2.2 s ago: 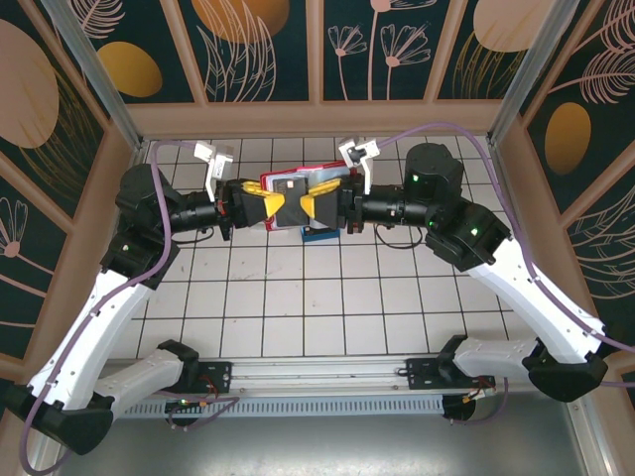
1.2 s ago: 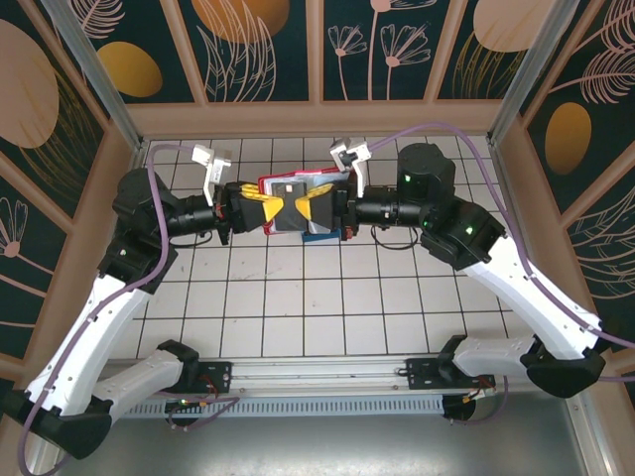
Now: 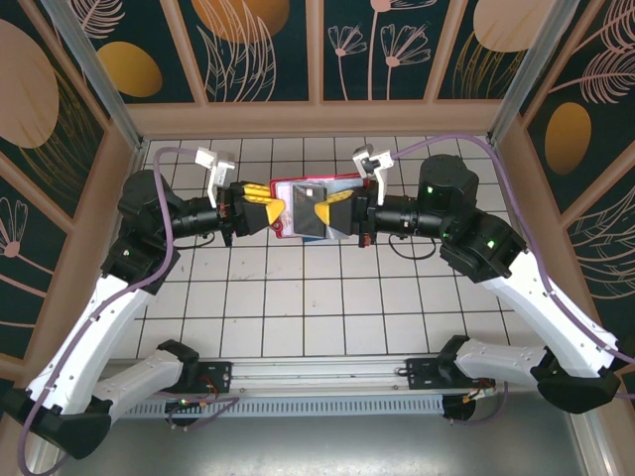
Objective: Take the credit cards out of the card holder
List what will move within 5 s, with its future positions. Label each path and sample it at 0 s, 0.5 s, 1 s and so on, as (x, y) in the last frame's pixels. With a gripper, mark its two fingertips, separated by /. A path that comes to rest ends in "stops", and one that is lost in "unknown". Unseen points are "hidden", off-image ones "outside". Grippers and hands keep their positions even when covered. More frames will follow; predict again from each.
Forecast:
red card holder: (319, 206) (316, 207) (314, 206) (313, 204) (315, 205) (310, 198) (264, 177) (253, 189) (244, 196) (237, 199) (235, 200)
black credit card: (309, 211) (306, 211) (303, 211) (304, 210) (305, 210) (327, 206) (337, 190) (332, 211) (326, 221) (320, 224) (319, 226)
robot's left gripper: (281, 197)/(282, 203) (282, 199)/(283, 205) (283, 201)/(284, 203) (283, 200)/(283, 201) (281, 199)/(281, 200) (277, 194)/(278, 195) (241, 182)/(242, 183) (227, 195)/(227, 196) (224, 200)/(225, 201) (217, 204)/(218, 205) (217, 205)/(218, 205)
robot's right gripper: (315, 206)/(316, 206) (309, 207)/(309, 207) (309, 204)/(309, 204) (309, 206)/(311, 202) (316, 205)/(316, 204) (338, 202)/(338, 202) (344, 186)/(345, 186) (333, 201)/(333, 201) (320, 214)/(320, 214) (317, 213)/(317, 212) (318, 227)/(318, 227)

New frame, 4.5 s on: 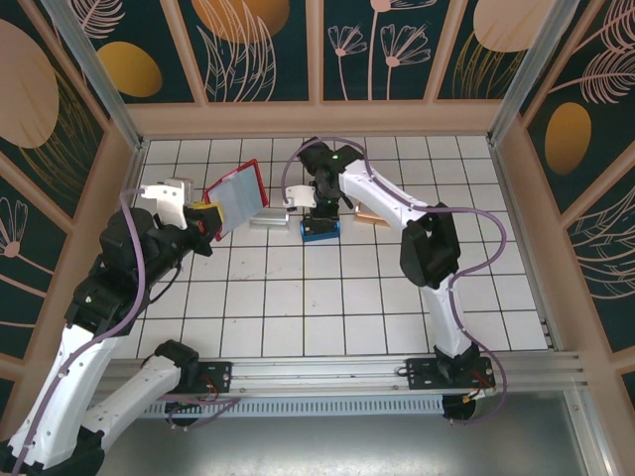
red card holder: (236, 199) (235, 200) (234, 201) (235, 200) (249, 192) (274, 178) (283, 173) (285, 175) (284, 176) (284, 176) (288, 180)
robot's left gripper: (217, 204)/(218, 205) (217, 205)/(218, 205) (214, 208)/(215, 208) (214, 208)/(215, 208) (232, 199)/(233, 199) (248, 184)/(249, 185) (257, 181)/(257, 181) (259, 182)/(259, 182) stops
robot's right gripper: (316, 213)/(316, 212) (318, 228)/(318, 228) (314, 228)/(312, 222) (309, 203)/(309, 195) (324, 164)/(332, 154) (291, 212)/(300, 189) (255, 205)/(279, 180) (272, 195)/(300, 169) (276, 192)/(306, 168) (330, 167)/(366, 154) (324, 184)/(345, 163)

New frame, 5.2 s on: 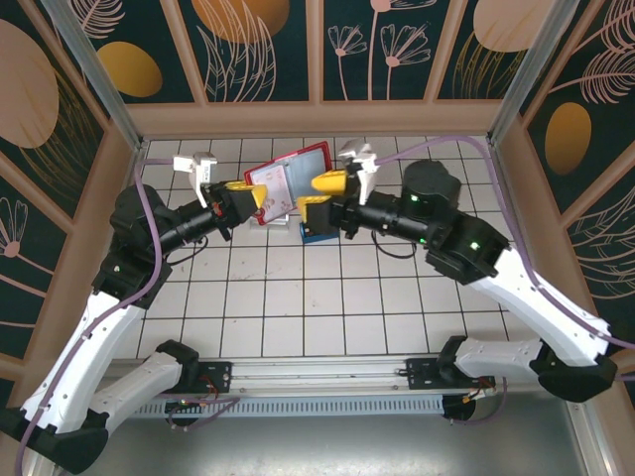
red card holder: (290, 182) (297, 192) (299, 194) (302, 195) (302, 197) (301, 200) (300, 206) (303, 210) (304, 211) (303, 204) (292, 191)
pink floral credit card: (273, 193) (279, 202) (281, 204) (284, 206) (284, 207) (283, 210) (282, 214) (287, 217) (297, 217) (320, 209) (355, 176)
robot's left gripper: (263, 186)/(264, 187) (270, 197)/(270, 198) (272, 197)/(272, 198) (274, 198)/(274, 199) (274, 198)/(274, 199) (275, 201)/(275, 202) (273, 205)/(273, 206) (274, 205)/(274, 208) (273, 201)/(273, 202) (270, 195)/(270, 195) (262, 184)/(262, 185)
robot's right gripper: (296, 201)/(310, 181) (301, 198)/(306, 188) (300, 206)/(302, 196) (297, 204)/(301, 195) (296, 207)/(299, 199) (289, 217)/(291, 208) (289, 218)/(290, 215) (296, 221)/(296, 220) (305, 221)/(305, 220) (328, 219)/(328, 219) (366, 186)/(366, 186)

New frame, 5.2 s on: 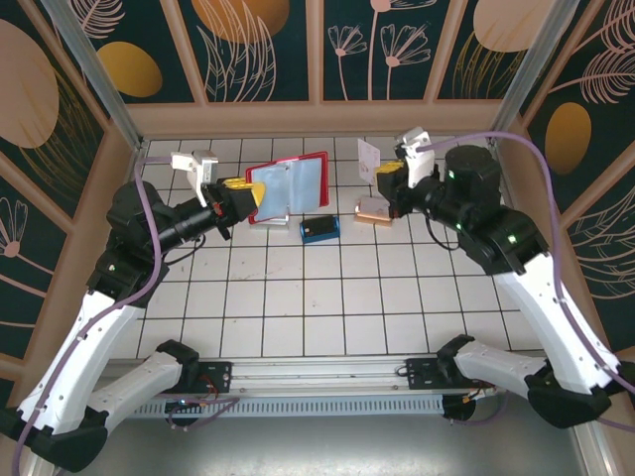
red card holder: (288, 186) (290, 189) (293, 192) (296, 195) (298, 199) (298, 199) (298, 198) (299, 190) (297, 193) (290, 196) (278, 198)
pink floral credit card: (369, 163) (372, 179) (374, 196) (376, 208) (375, 210) (375, 210) (375, 208) (375, 208) hidden hidden hidden
robot's left gripper: (261, 184)/(262, 184) (264, 184)/(264, 184) (267, 185)/(268, 186) (272, 191)/(272, 191) (272, 194)/(272, 195) (272, 194)/(272, 195) (271, 193)/(272, 194) (271, 187)/(271, 188) stops
robot's right gripper: (375, 168)/(375, 168) (385, 191)/(385, 191) (378, 197)/(378, 197) (380, 200)/(380, 199) (379, 209)/(379, 209) (379, 207)/(380, 201) (381, 189)/(384, 178) (359, 157)/(371, 140) (327, 201)/(333, 179) (315, 219)/(317, 188) (293, 213)/(294, 182)

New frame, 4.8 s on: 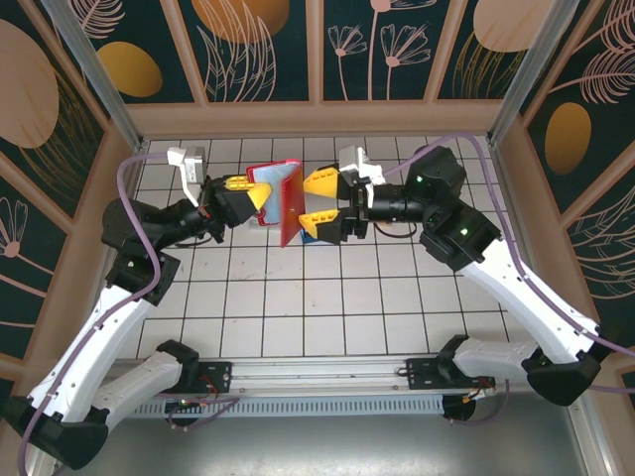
red card holder: (280, 198) (278, 198) (289, 196) (305, 198) (310, 197) (306, 191) (304, 195) (305, 197) (308, 193) (309, 202) (309, 209)
robot's left gripper: (268, 184)/(268, 185) (272, 187)/(272, 188) (272, 184)/(272, 190) (269, 187)/(269, 190) (271, 187)/(272, 190) (269, 188)/(270, 193) (252, 181)/(254, 186) (276, 172)/(280, 179) (275, 187)/(279, 190) (261, 185)/(268, 191) (272, 181)/(275, 196)
robot's right gripper: (299, 218)/(300, 186) (287, 210)/(287, 184) (286, 199)/(286, 196) (311, 204)/(311, 200) (313, 203)/(313, 199) (309, 195)/(309, 192) (306, 204)/(306, 201) (306, 203)/(307, 200) (310, 198)/(311, 195) (314, 200)/(314, 197) (310, 220)/(310, 217)

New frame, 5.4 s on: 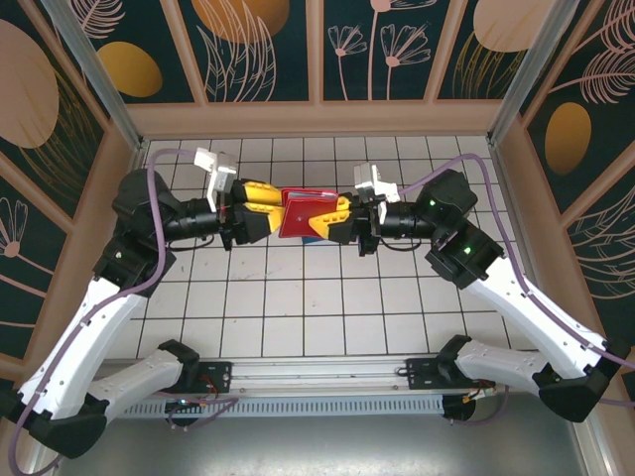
red card holder: (309, 212) (308, 213) (311, 222) (306, 232) (302, 235) (303, 240) (303, 233) (309, 232) (319, 231) (308, 229) (296, 230)
robot's left gripper: (283, 197)/(286, 210) (271, 186)/(277, 190) (260, 195)/(265, 212) (281, 207)/(280, 227) (282, 224)/(282, 224) (282, 227)/(282, 228) (285, 223)/(285, 223) (278, 206)/(278, 221) (279, 210)/(275, 240) (284, 213)/(277, 243) (284, 217)/(279, 235)
robot's right gripper: (311, 218)/(311, 215) (311, 216)/(311, 213) (314, 228)/(314, 224) (308, 236)/(307, 233) (307, 246)/(303, 226) (310, 247)/(305, 224) (295, 234)/(294, 229) (305, 231)/(304, 227) (316, 229)/(315, 224) (299, 232)/(298, 227) (287, 230)/(286, 224)

